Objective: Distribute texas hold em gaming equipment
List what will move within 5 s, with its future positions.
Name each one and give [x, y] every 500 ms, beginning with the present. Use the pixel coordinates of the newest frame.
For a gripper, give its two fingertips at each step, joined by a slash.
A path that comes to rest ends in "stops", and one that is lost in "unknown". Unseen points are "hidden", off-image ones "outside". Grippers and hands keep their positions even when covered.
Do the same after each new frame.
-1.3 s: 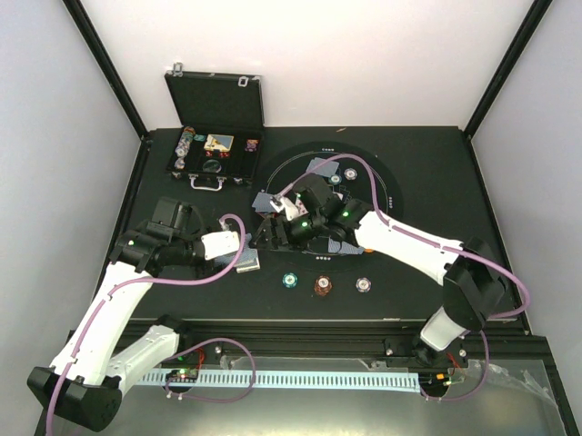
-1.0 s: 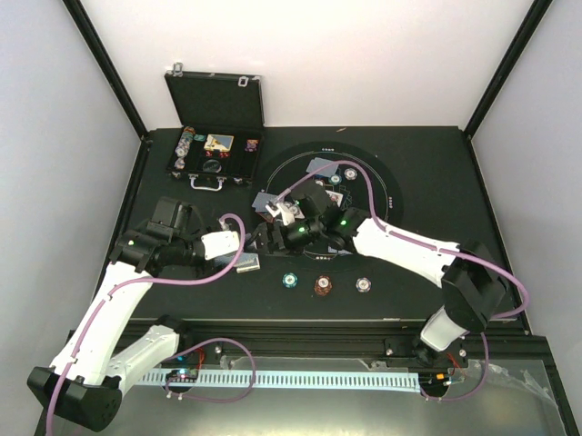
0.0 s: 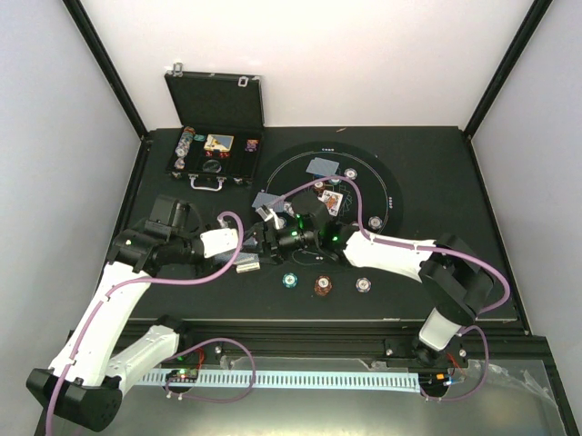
right gripper: [244, 240]/[246, 253] [244, 240]/[246, 253] [244, 241]/[246, 253] [244, 242]/[246, 254] [244, 243]/[246, 255] [245, 245]/[246, 256] [244, 247]/[246, 258] stops

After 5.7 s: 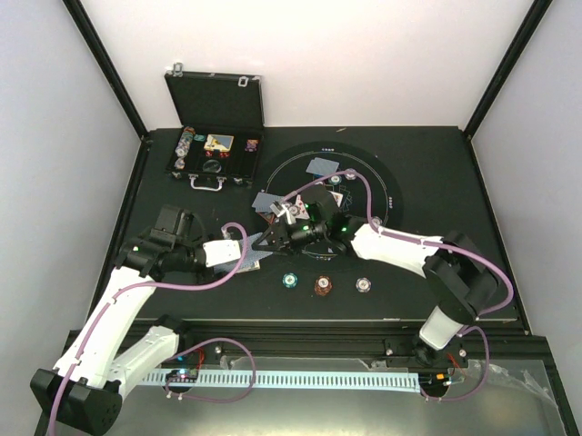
blue-backed playing card: [256, 248] [266, 236] [328, 203] [352, 198] [352, 195] [352, 192] [350, 195] stops
right gripper: [255, 244]/[256, 248] [270, 233]/[271, 236] [330, 201]/[331, 204] [354, 195]/[355, 198] [355, 191]/[356, 194] [354, 189]/[354, 192] [351, 190]/[353, 193] [359, 177]/[359, 187] [308, 197]/[309, 208] [255, 230]/[258, 239] [248, 242]/[251, 254]

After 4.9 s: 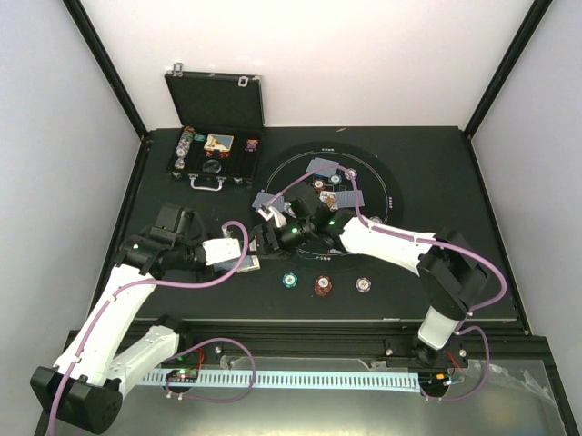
deck of blue-backed cards: [233, 257] [232, 257] [232, 257] [232, 257] [232, 257] [232, 261] [226, 260] [223, 262] [216, 267] stops
blue-backed playing card: [237, 256] [237, 255] [238, 254] [249, 251] [260, 244] [316, 205] [346, 191] [346, 198] stops
blue-backed playing card: hidden hidden hidden [236, 257] [236, 257] [239, 277] [240, 283] stops
left gripper: [232, 254]/[231, 263] [232, 254]/[231, 263] [232, 254]/[231, 263] [232, 254]/[231, 263] [232, 254]/[231, 263] [230, 255]/[232, 273] [220, 252]/[221, 273] [215, 254]/[219, 274] [206, 246]/[217, 261] [185, 227]/[211, 242] [173, 217]/[212, 227]
right gripper: [249, 242]/[252, 253] [239, 248]/[244, 261] [241, 251]/[243, 257] [249, 246]/[250, 251] [260, 240]/[261, 244] [314, 202]/[315, 206] [345, 185]/[347, 189] [350, 181]/[353, 190] [364, 163]/[362, 179] [397, 199]/[430, 215] [411, 213]/[461, 228]

